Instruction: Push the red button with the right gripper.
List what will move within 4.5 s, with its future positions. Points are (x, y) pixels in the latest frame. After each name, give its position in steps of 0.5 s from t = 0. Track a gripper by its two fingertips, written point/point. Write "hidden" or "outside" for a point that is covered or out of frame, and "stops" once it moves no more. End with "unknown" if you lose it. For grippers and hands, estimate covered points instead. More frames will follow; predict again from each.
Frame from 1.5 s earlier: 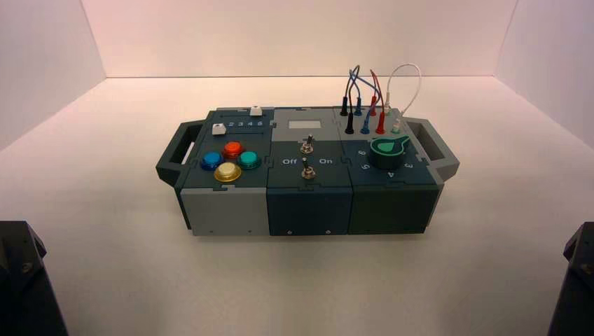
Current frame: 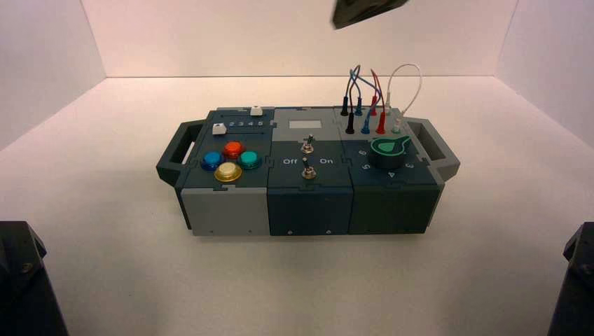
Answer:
left gripper: outside (134, 17)/(136, 11) (134, 20)/(137, 14) (135, 27)/(138, 20) (136, 33)/(139, 26) stops
right gripper: (332, 24)/(336, 29) (276, 82)/(280, 86) (247, 113)/(252, 115) (237, 124)/(241, 126) (226, 136)/(231, 138) (222, 143)/(227, 144) (223, 148)/(227, 149) (227, 146)/(231, 146) (231, 144)/(235, 144) (233, 143)/(238, 143)

